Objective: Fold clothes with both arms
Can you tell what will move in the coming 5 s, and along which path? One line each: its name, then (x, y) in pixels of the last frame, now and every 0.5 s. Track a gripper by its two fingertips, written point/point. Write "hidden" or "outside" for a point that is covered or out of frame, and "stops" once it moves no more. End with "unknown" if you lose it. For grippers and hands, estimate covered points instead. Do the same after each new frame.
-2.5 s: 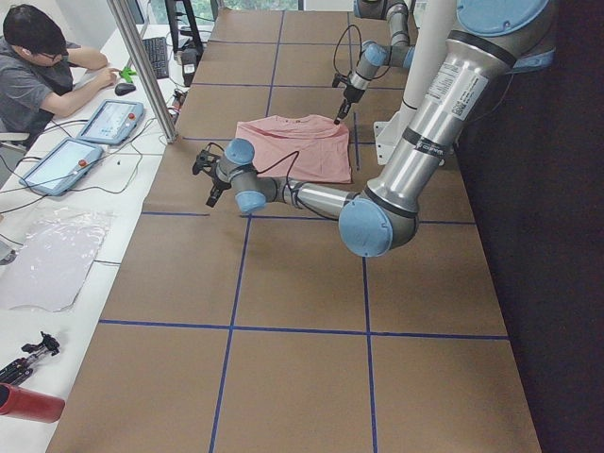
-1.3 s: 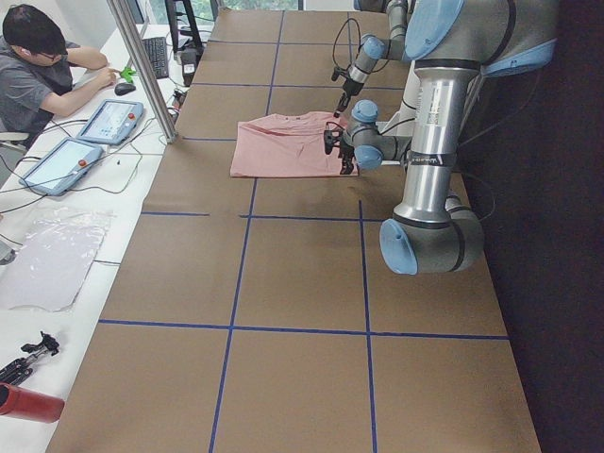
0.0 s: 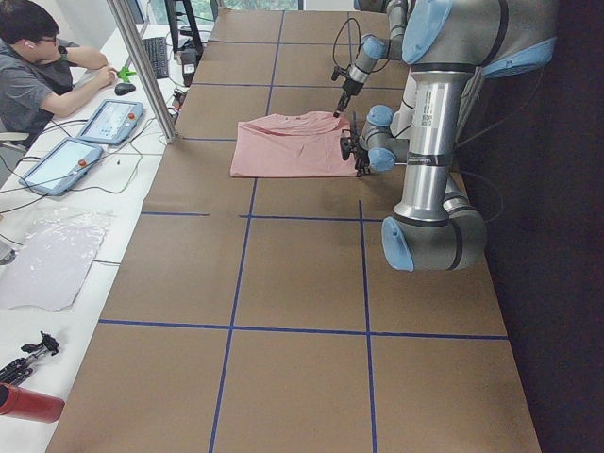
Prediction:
pink shirt: (292, 146) (292, 146) (292, 146) (300, 141) (311, 135) (313, 134) (306, 139) stops
robot's left gripper: (358, 177)/(357, 169) (358, 178)/(357, 170) (357, 174)/(357, 173) (356, 166)/(356, 166) (365, 125)/(365, 125) (358, 115)/(357, 115) (323, 126)/(323, 126) (283, 147)/(283, 143) (238, 167)/(244, 153) (239, 164)/(247, 148) (232, 176)/(246, 160)
robot's right gripper: (335, 117)/(335, 117) (335, 117)/(335, 117) (335, 117)/(335, 117) (335, 115)/(335, 115) (344, 90)/(344, 90) (344, 87)/(344, 87) (319, 94)/(319, 94) (286, 101)/(287, 100) (249, 107)/(254, 97) (247, 94)/(250, 83) (261, 56)/(260, 44)

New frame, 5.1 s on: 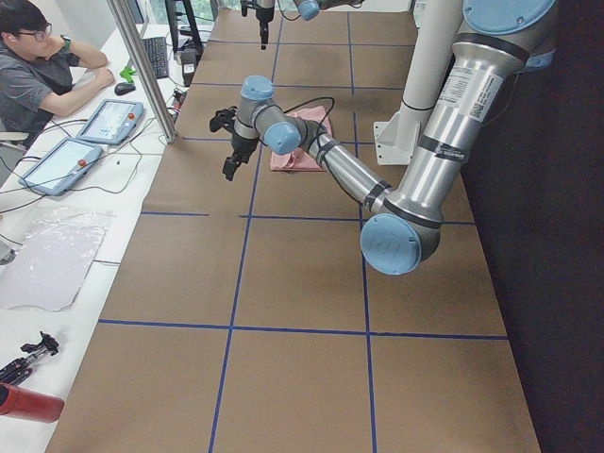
robot's left gripper: (229, 181)/(244, 165) (206, 230)/(230, 213) (229, 294)/(249, 266) (261, 316)/(273, 284) (267, 316)/(278, 283) (268, 318)/(278, 285) (265, 318)/(276, 286) stops
robot's right gripper: (264, 49)/(262, 37) (278, 11)/(274, 1) (300, 8)/outside (309, 11)/(308, 3) stops

